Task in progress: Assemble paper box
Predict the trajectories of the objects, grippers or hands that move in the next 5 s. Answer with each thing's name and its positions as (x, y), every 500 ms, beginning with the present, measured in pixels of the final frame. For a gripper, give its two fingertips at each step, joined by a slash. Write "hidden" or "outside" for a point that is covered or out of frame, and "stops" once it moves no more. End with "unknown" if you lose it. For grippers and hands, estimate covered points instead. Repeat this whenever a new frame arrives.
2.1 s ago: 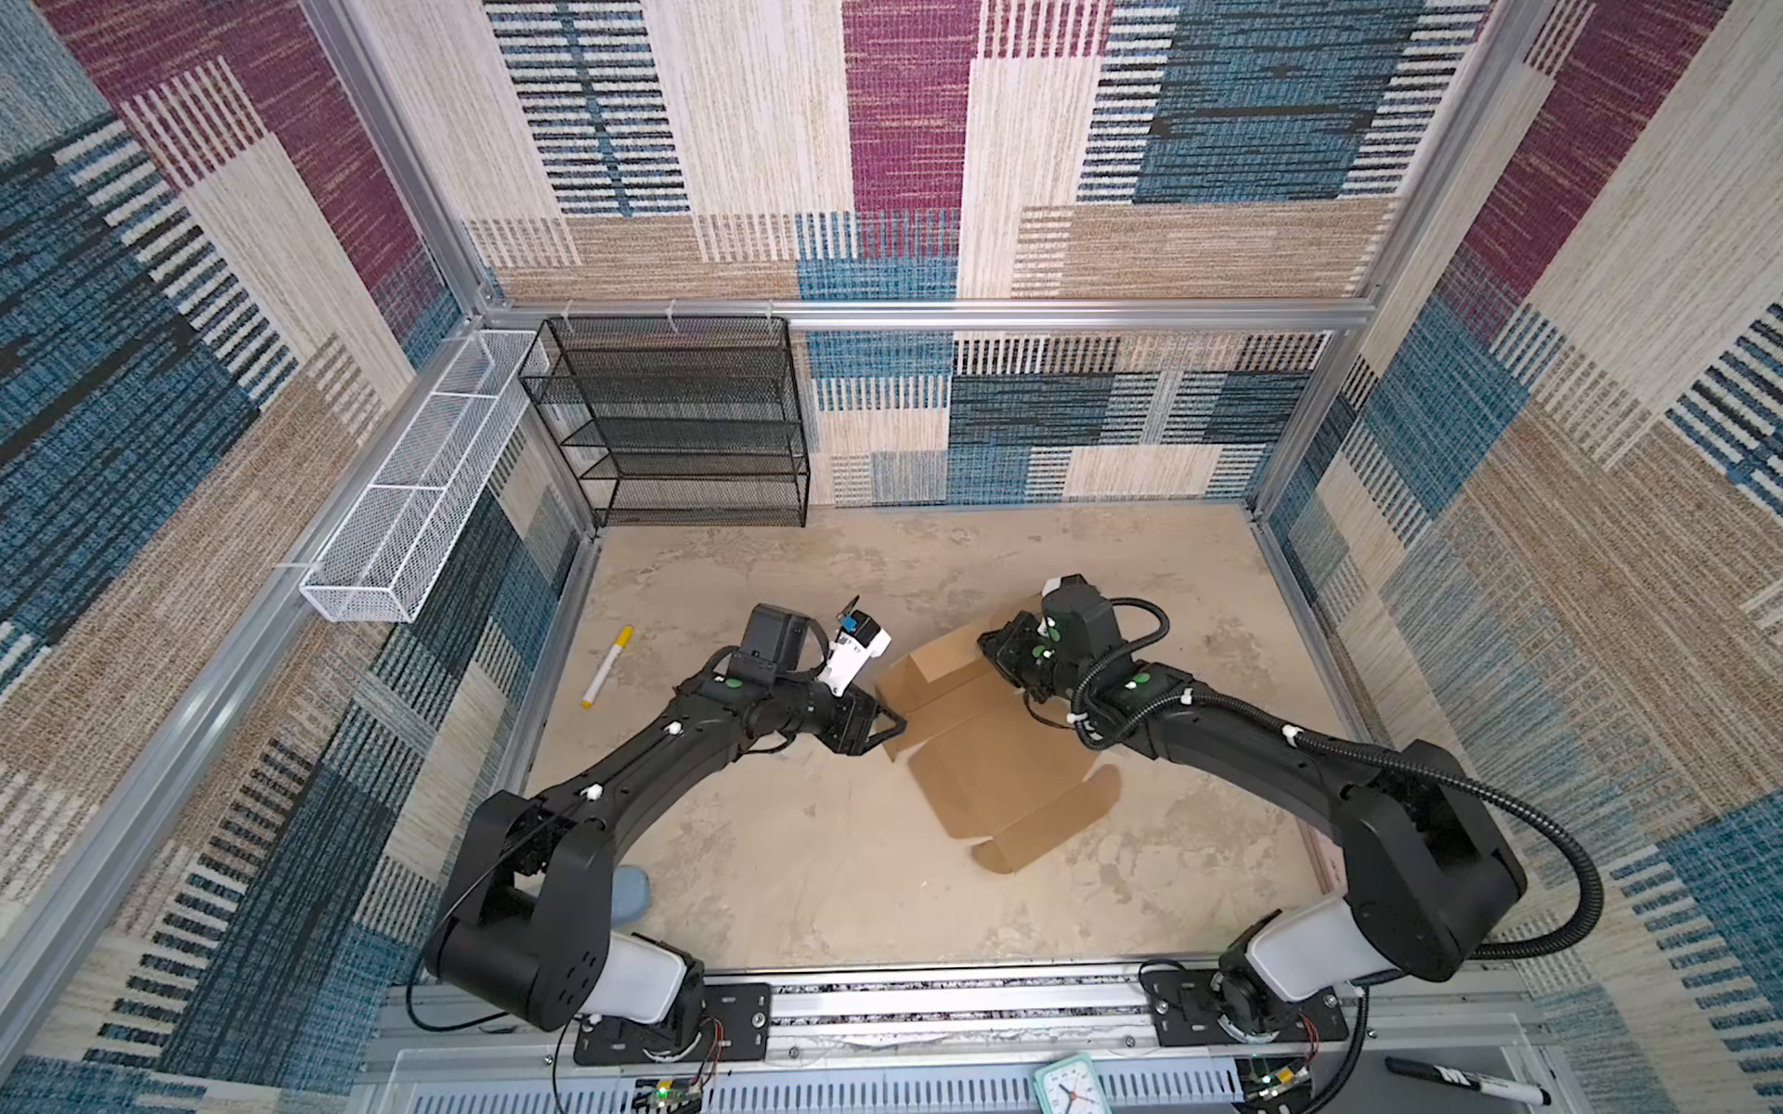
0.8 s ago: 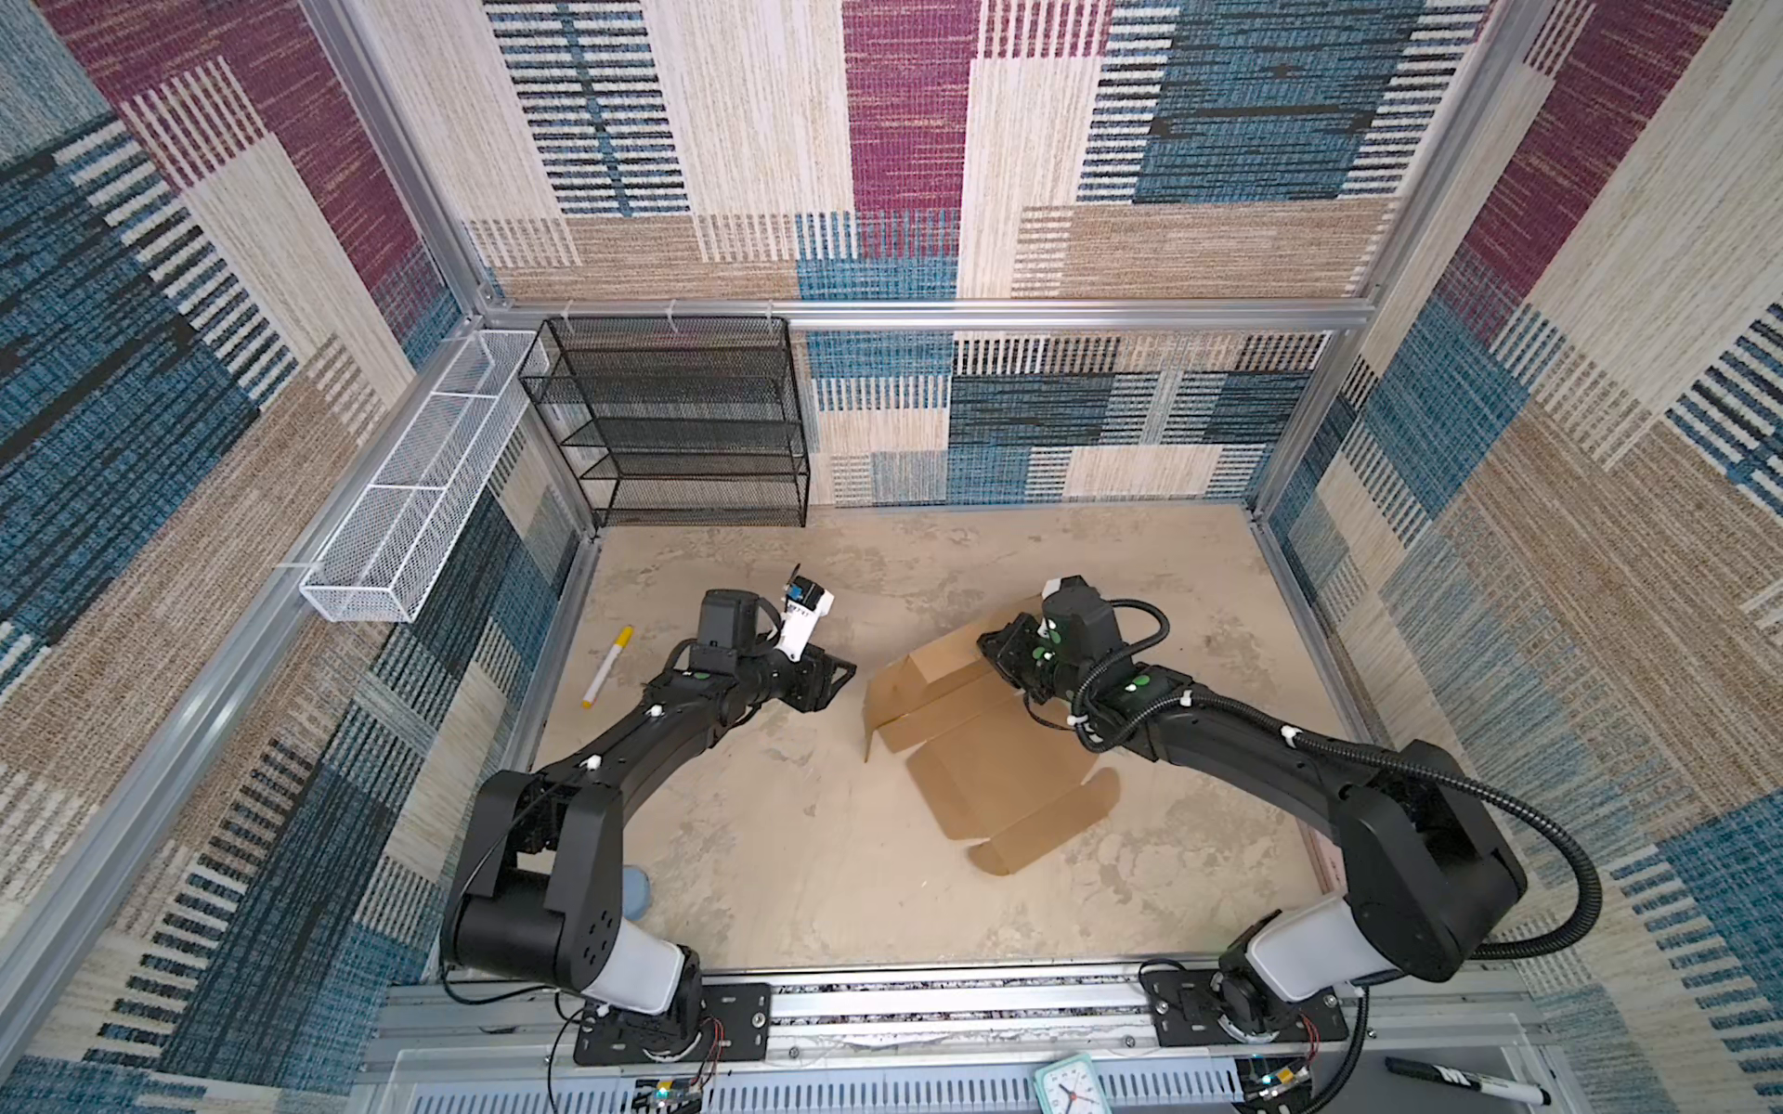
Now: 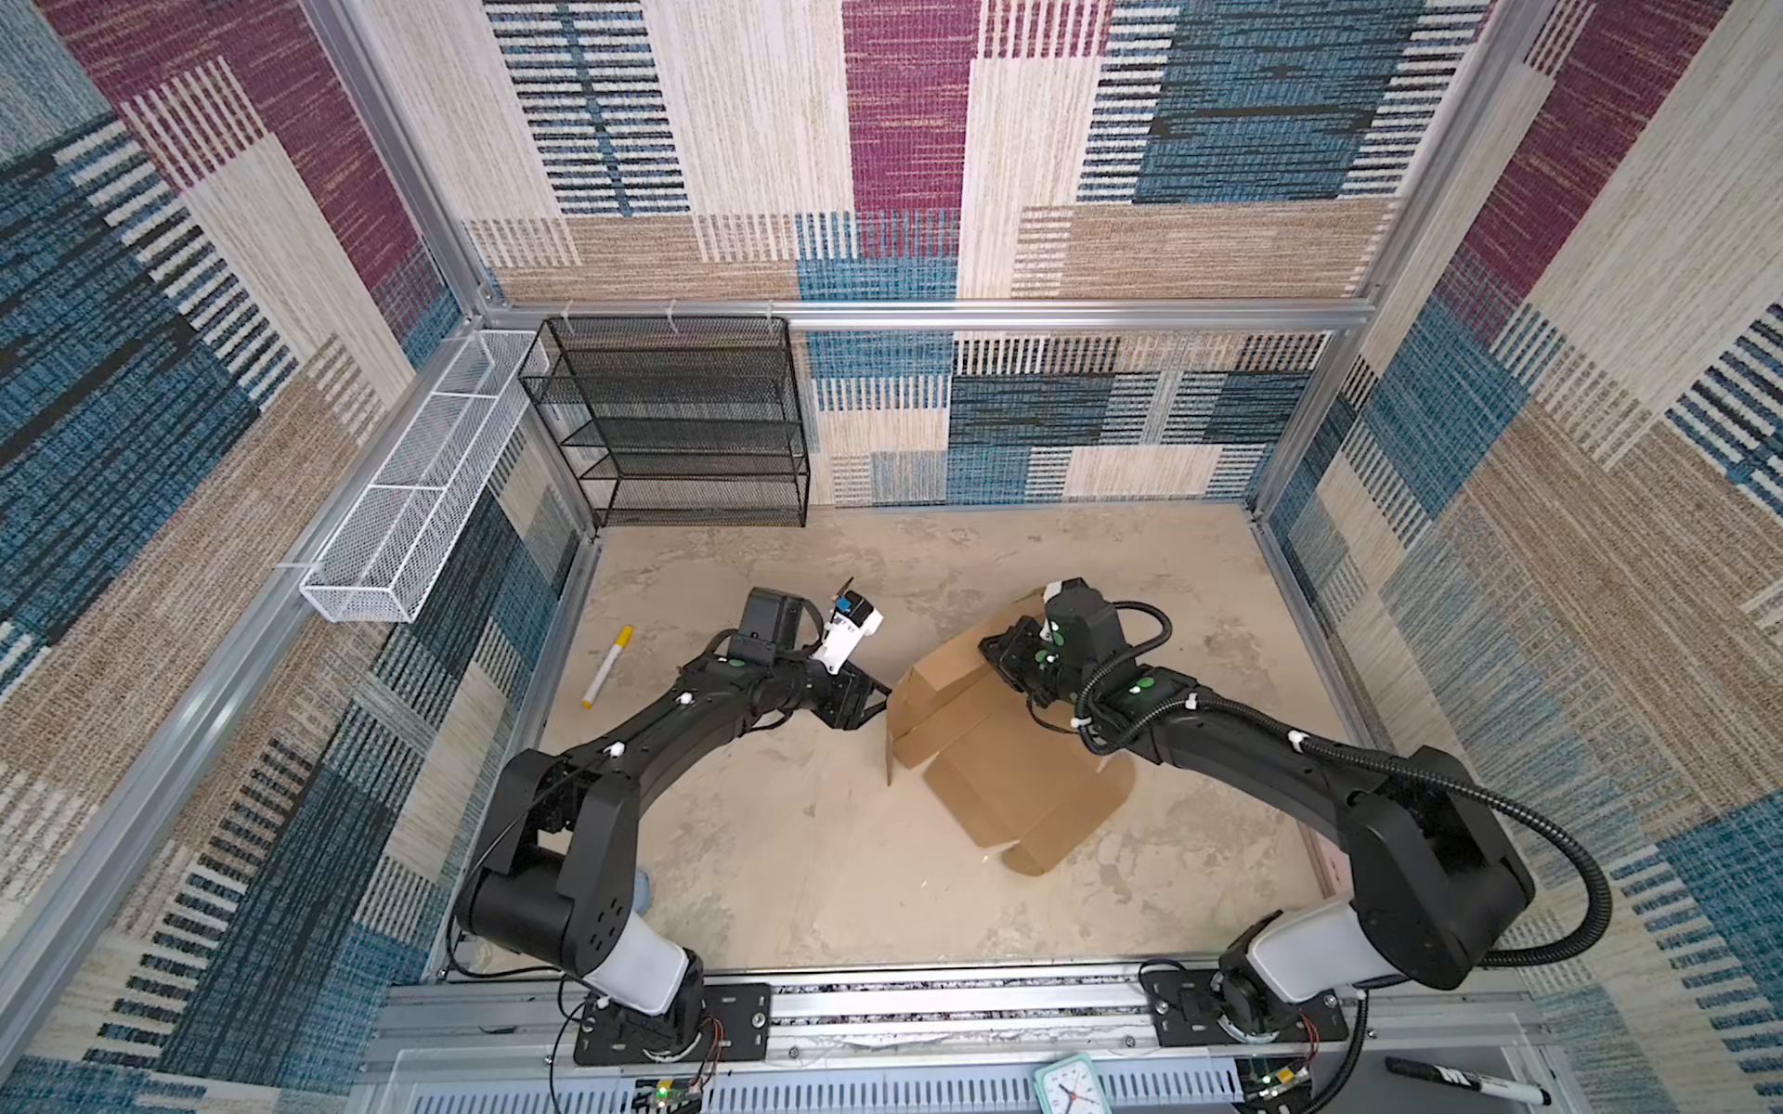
brown cardboard box blank: (1008, 738) (1020, 735) (1034, 744) (1048, 770) (1059, 785) (1067, 783) (1070, 780) (1067, 777) (1050, 777) (1034, 771) (1022, 774)
robot's left gripper: (869, 681)/(896, 700) (880, 700)/(907, 720) (883, 710)/(910, 728) (902, 732)/(931, 750) (911, 743)/(941, 763) (921, 750)/(955, 778) (930, 726)/(965, 755) (939, 717)/(976, 745) (942, 717)/(975, 739) (943, 713)/(969, 729) (938, 714)/(956, 724)
robot's right gripper: (983, 643)/(984, 644) (985, 648)/(986, 649) (986, 650)/(988, 651) (996, 661)/(996, 662) (1014, 674)/(1015, 675) (1026, 672)/(1026, 673) (1030, 671)/(1031, 672) (1035, 676)/(1035, 677) (1038, 682)/(1038, 683) stops

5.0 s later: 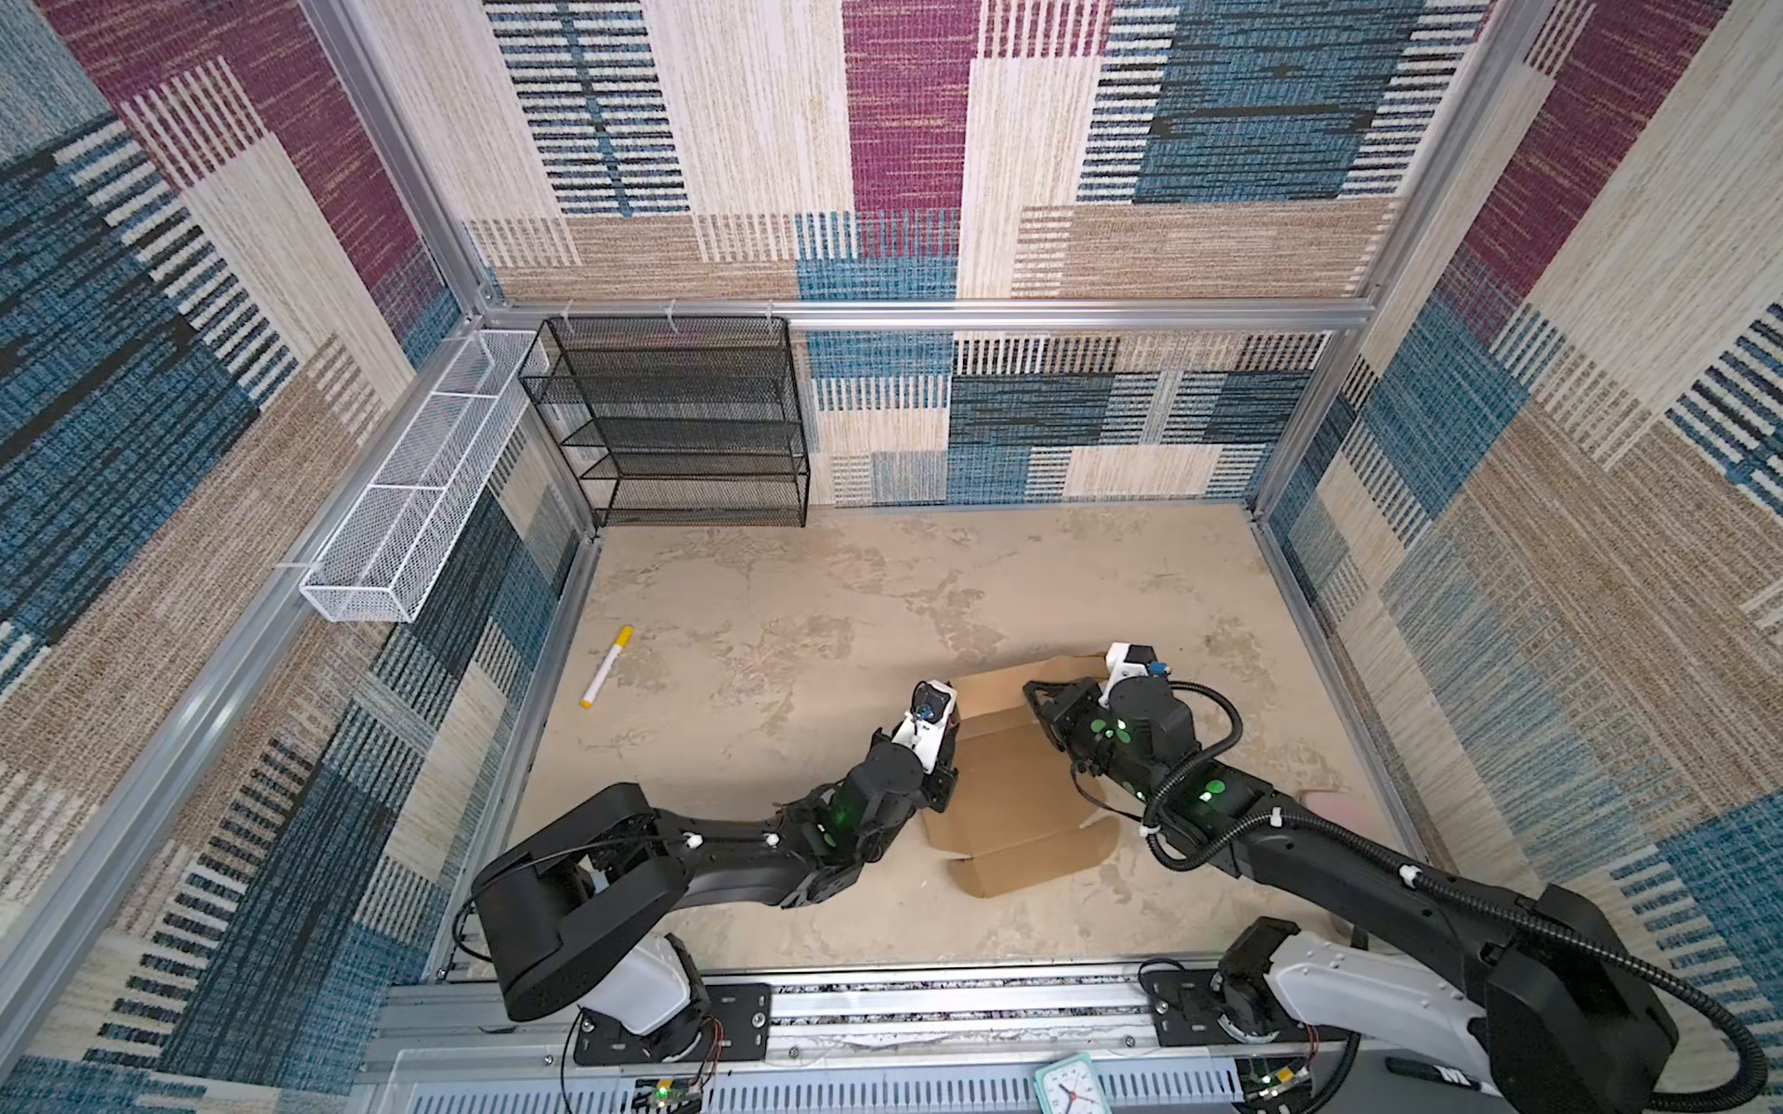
brown cardboard box blank: (1022, 774) (1006, 780) (995, 787) (984, 794) (967, 795) (954, 798) (944, 803) stops
robot's left gripper: (938, 714)/(956, 724) (931, 713)/(943, 719) (928, 715)/(933, 716) (925, 709)/(929, 710) (909, 709)/(913, 711) (870, 719)/(874, 720) (858, 727)/(862, 729) (861, 726)/(865, 727) (858, 734)/(869, 738) (856, 732)/(877, 741) (855, 713)/(877, 721)
robot's right gripper: (1026, 688)/(1027, 689) (1012, 693)/(1012, 694) (1005, 697)/(1005, 698) (995, 702)/(997, 705) (988, 704)/(992, 710) (985, 683)/(994, 698) (924, 641)/(938, 656) (901, 660)/(918, 673) stops

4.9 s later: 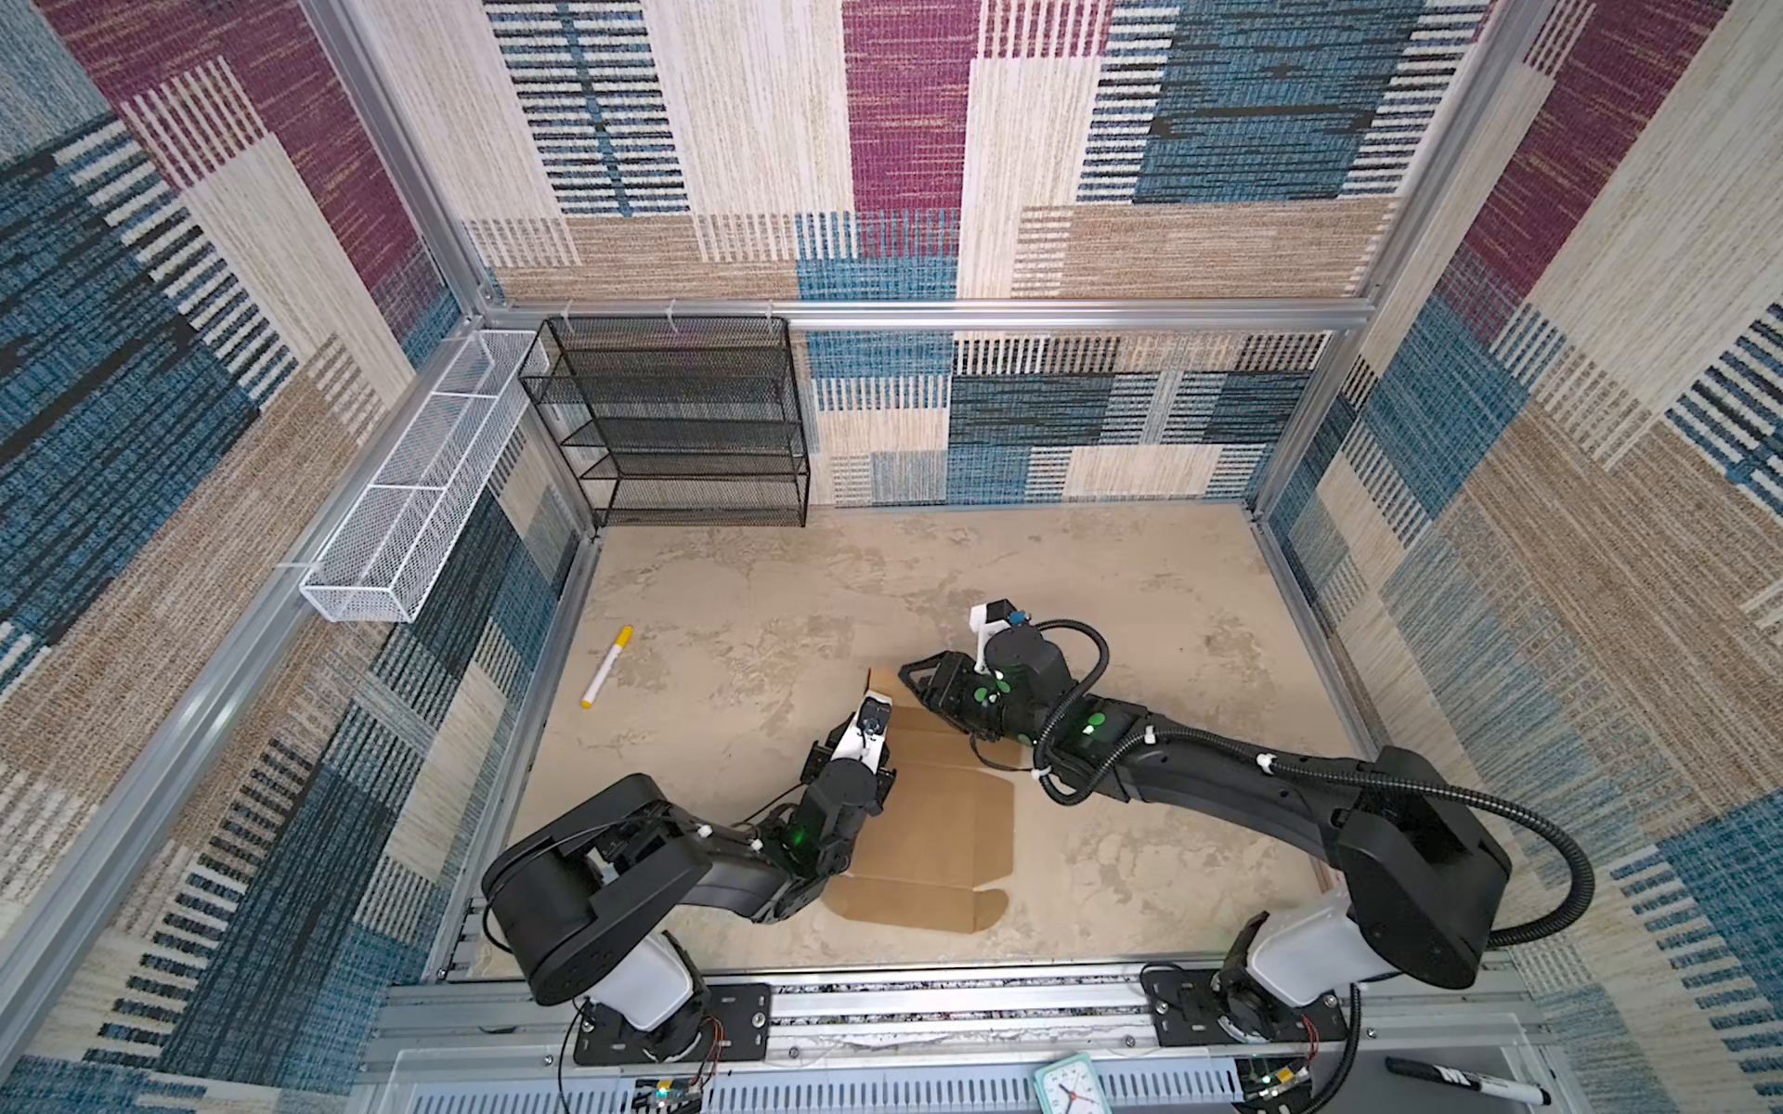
robot's right gripper: (902, 671)/(919, 683) (903, 670)/(919, 682) (904, 669)/(920, 681) (904, 669)/(920, 681) (905, 669)/(921, 681) (905, 669)/(921, 681) (907, 667)/(922, 680) (910, 671)/(926, 683) (913, 673)/(929, 685) (914, 675)/(930, 687) (983, 645)/(1003, 658)

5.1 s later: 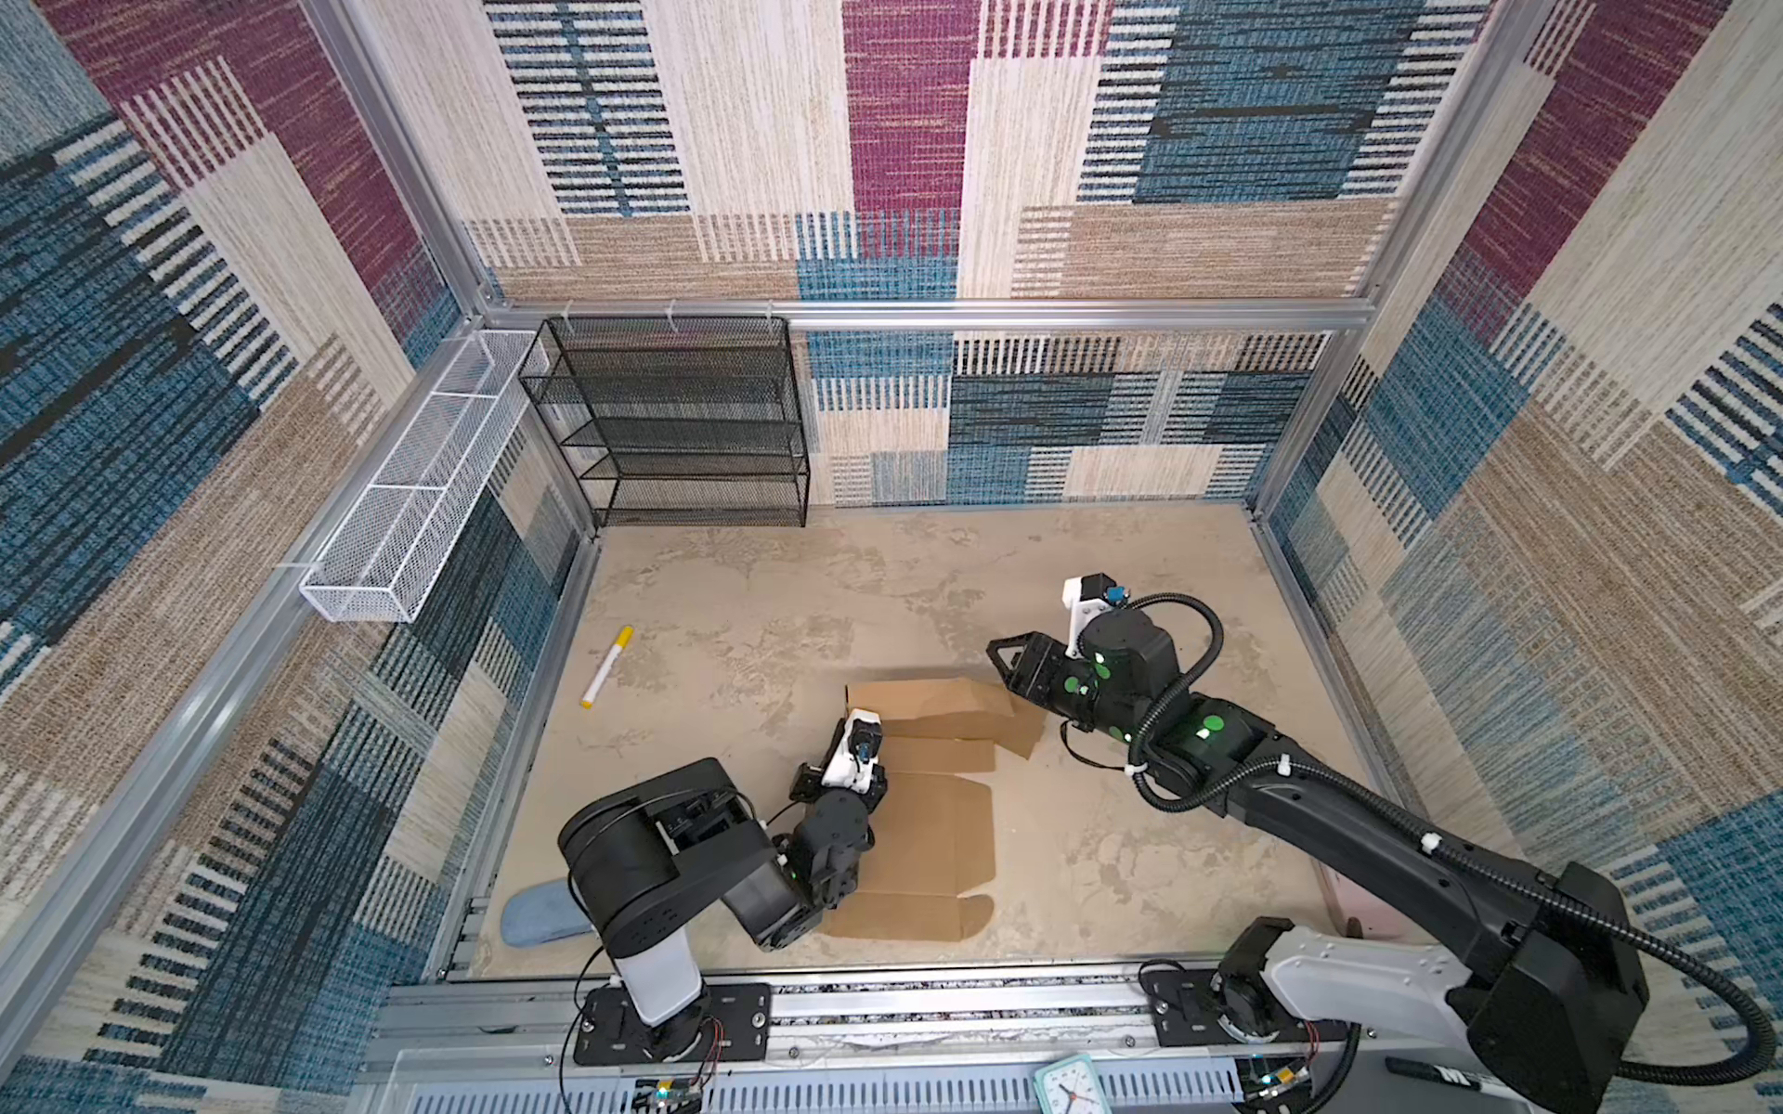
robot's right gripper: (990, 647)/(1012, 658) (961, 693)/(986, 699) (949, 703)/(970, 708) (943, 704)/(958, 708) (935, 708)/(945, 711) (944, 711)/(950, 714) (973, 719)/(994, 727) (980, 770)/(1003, 777) (980, 766)/(1004, 772) (985, 810)/(1009, 815) (939, 810)/(967, 814)

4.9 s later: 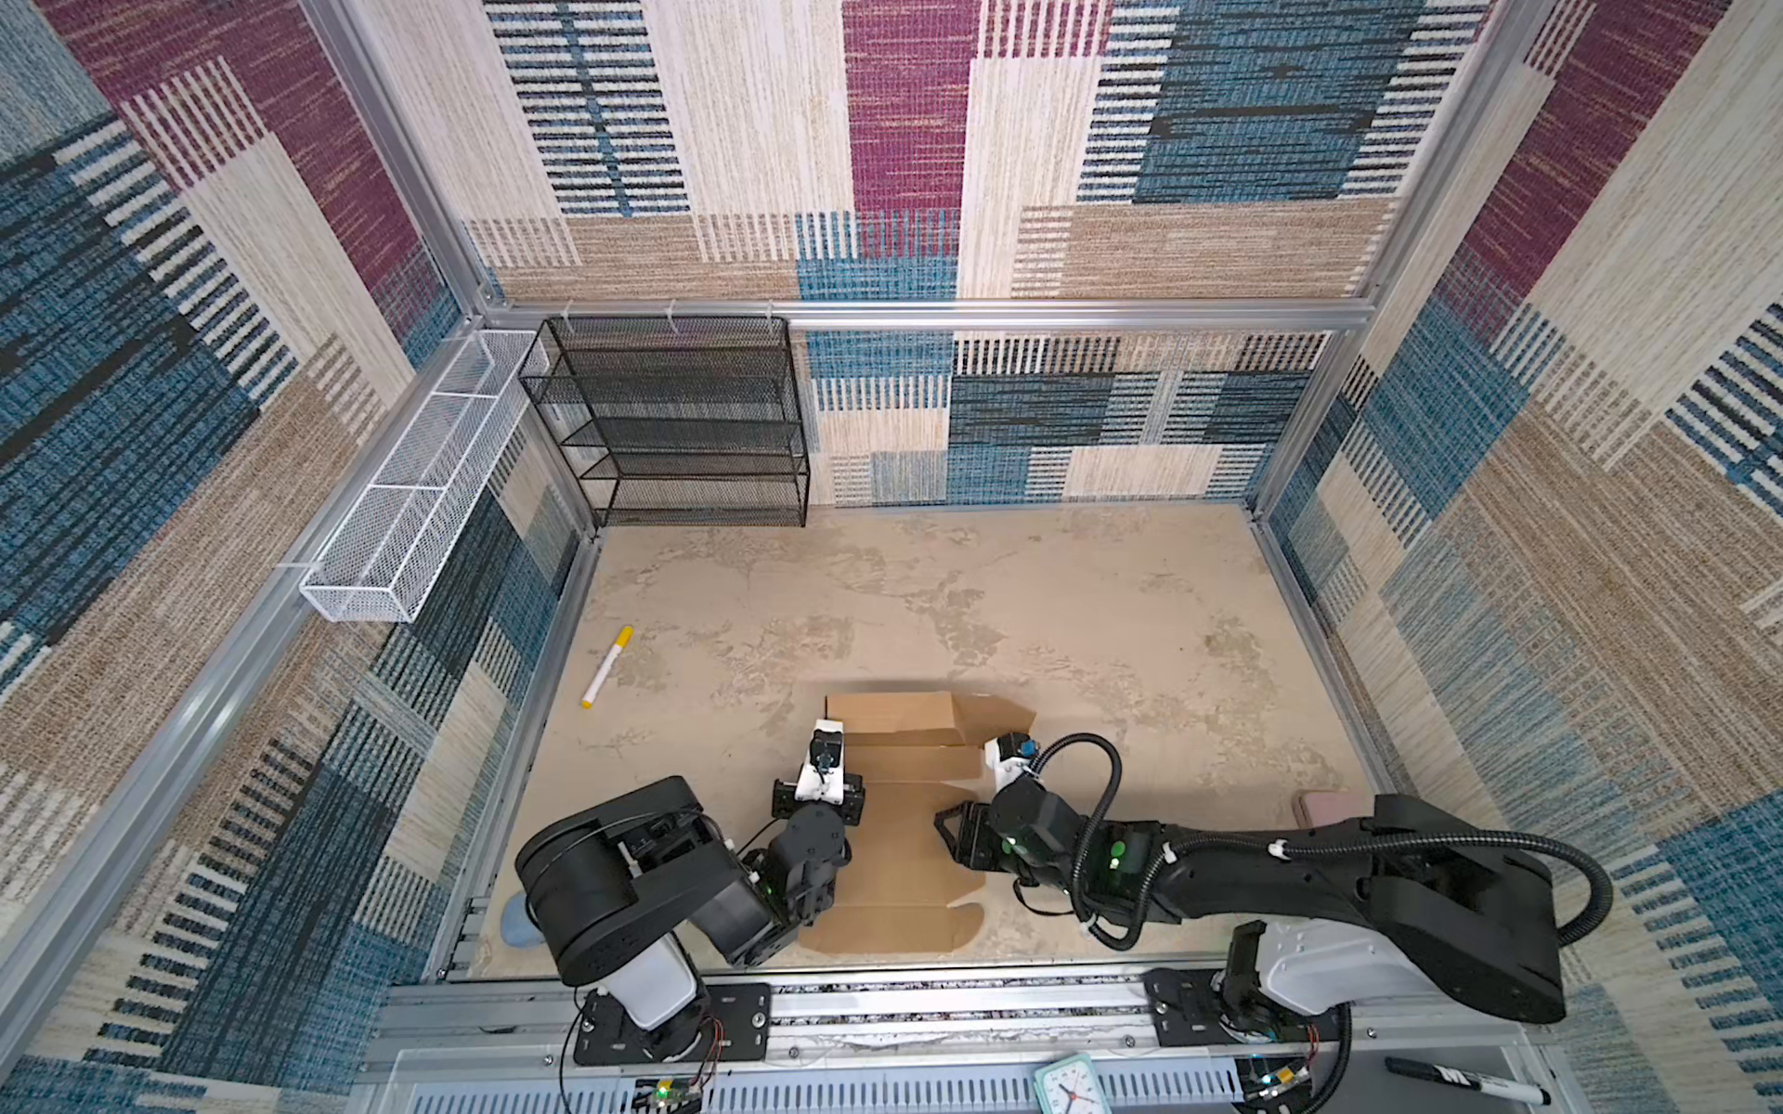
robot's right gripper: (939, 817)/(967, 821) (963, 781)/(991, 785) (963, 769)/(991, 772) (962, 758)/(989, 759) (956, 757)/(981, 757) (944, 747)/(966, 746) (925, 756)/(944, 754) (912, 765)/(931, 763) (942, 755)/(963, 752) (1018, 657)/(1051, 661) (1011, 635)/(1042, 645)

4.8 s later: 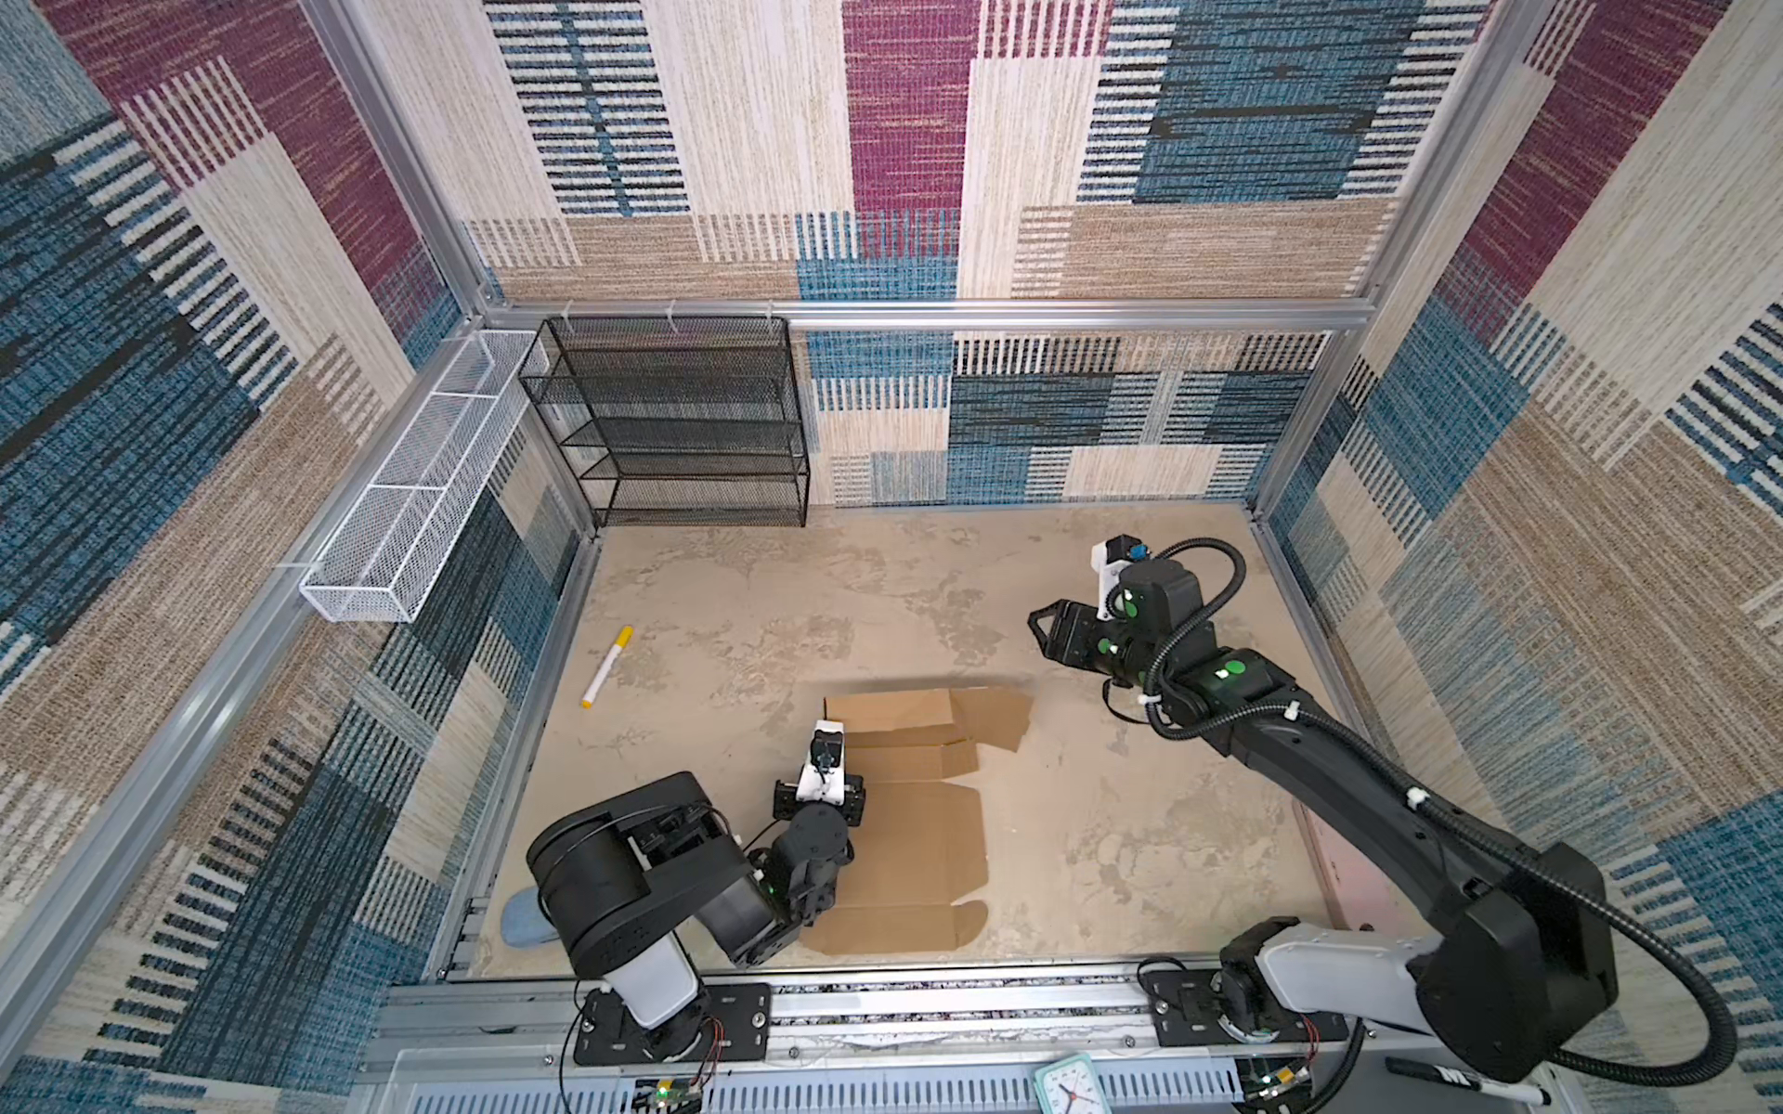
robot's right gripper: (1029, 619)/(1065, 627) (992, 664)/(1018, 676) (999, 702)/(1019, 718) (995, 708)/(1012, 725) (984, 685)/(1004, 702) (974, 708)/(995, 725) (966, 711)/(987, 729) (965, 709)/(988, 728) (965, 704)/(989, 722) (954, 700)/(981, 718) (950, 699)/(973, 715)

